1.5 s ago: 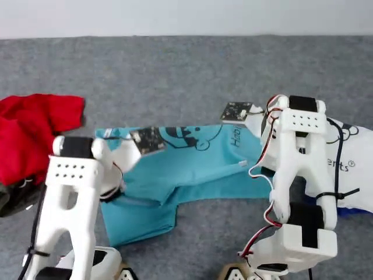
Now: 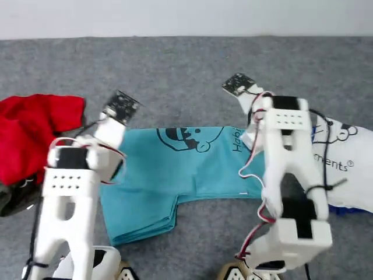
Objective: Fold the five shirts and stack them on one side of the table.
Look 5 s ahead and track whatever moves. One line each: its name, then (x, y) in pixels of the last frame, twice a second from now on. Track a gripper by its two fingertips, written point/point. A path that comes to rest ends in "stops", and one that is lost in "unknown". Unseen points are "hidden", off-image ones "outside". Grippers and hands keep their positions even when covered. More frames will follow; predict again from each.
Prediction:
left gripper: (102, 164)/(111, 171) (111, 172)/(119, 178) (120, 180)/(127, 184) (112, 168)/(119, 174) (104, 159)/(112, 164) (96, 150)/(105, 155) (65, 157)/(74, 158) (39, 166)/(49, 165) (37, 187)/(46, 184) (35, 209)/(43, 204) (34, 217)/(42, 211)
right gripper: (265, 142)/(256, 148) (263, 137)/(256, 143) (262, 133)/(255, 138) (260, 121)/(252, 128) (260, 150)/(251, 156) (260, 178)/(251, 184) (215, 182)/(207, 188) (178, 188)/(170, 194) (173, 201)/(165, 210) (168, 214)/(160, 226) (149, 229)/(142, 245)

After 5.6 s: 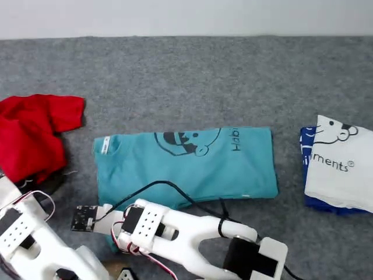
teal printed shirt: (176, 174) (178, 174) (182, 170) (185, 167) stops
left gripper: (34, 217)/(42, 211) (45, 204)/(55, 200) (55, 198)/(65, 195) (63, 193)/(72, 190) (61, 194)/(71, 191) (57, 195)/(67, 191) (52, 196)/(62, 192) stops
right gripper: (131, 238)/(128, 244) (141, 225)/(139, 230) (148, 202)/(146, 207) (156, 179)/(153, 184) (160, 158)/(156, 163) (147, 166)/(141, 174) (142, 174)/(135, 185) (175, 155)/(166, 162) (209, 135)/(198, 140) (238, 142)/(222, 144) (267, 156)/(245, 155)

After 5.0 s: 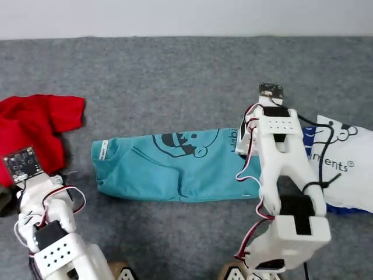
teal printed shirt: (186, 166) (187, 166) (193, 164) (203, 163) (178, 164) (165, 162) (163, 163) (160, 164) stops
right gripper: (267, 156)/(245, 155) (265, 162)/(249, 161) (273, 157)/(266, 157) (282, 148)/(276, 149) (204, 149)/(199, 152) (163, 156)/(159, 160) (159, 153)/(153, 159) (155, 149)/(146, 157) (177, 161)/(167, 168) (148, 161)/(139, 169) (147, 151)/(138, 159)

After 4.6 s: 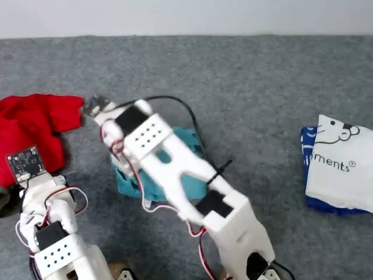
teal printed shirt: (160, 164) (159, 165) (159, 165) (158, 166) (158, 166) (158, 166) (159, 167) (159, 167) (160, 167) (177, 165) (200, 149)
right gripper: (139, 160)/(131, 168) (150, 149)/(140, 156) (160, 137)/(149, 145) (171, 126)/(158, 133) (192, 127)/(178, 131) (209, 132)/(194, 134) (211, 148)/(190, 155) (212, 165)/(187, 175) (208, 173)/(186, 183) (221, 160)/(213, 167) (238, 114)/(235, 121)

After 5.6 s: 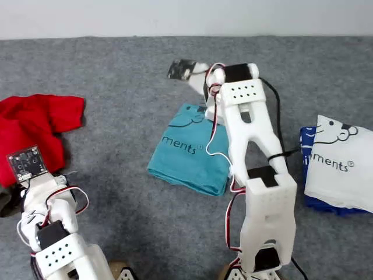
teal printed shirt: (198, 149) (198, 149) (198, 149) (198, 149) (198, 148) (221, 149) (269, 139) (316, 142) (332, 157) (344, 169) (346, 172)
right gripper: (226, 107)/(220, 120) (235, 125)/(219, 129) (232, 151)/(210, 156) (227, 154)/(200, 158) (215, 153)/(201, 157) (234, 144)/(225, 147) (281, 135)/(274, 136) (328, 138)/(322, 139) (352, 154)/(346, 153) (368, 168)/(363, 166) (368, 164)/(358, 160)

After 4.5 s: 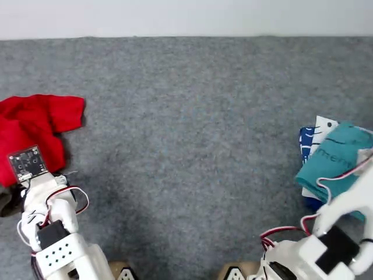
red shirt: (33, 135) (33, 135) (33, 135) (33, 135) (33, 135) (33, 135) (33, 135) (51, 133) (81, 131) (111, 129) (169, 135)
left gripper: (55, 198)/(64, 194) (55, 198)/(65, 195) (56, 194)/(66, 192) (56, 191)/(67, 190) (50, 168)/(61, 168) (51, 129)/(67, 132) (60, 116)/(82, 125) (87, 112)/(108, 122) (128, 101)/(142, 108) (168, 91)/(175, 95) (216, 71)/(247, 82)
right gripper: (368, 168)/(363, 166) (368, 164)/(358, 160) (348, 166)/(338, 163) (329, 167)/(318, 166) (317, 181)/(307, 180) (313, 198)/(302, 197) (312, 204)/(301, 203) stops

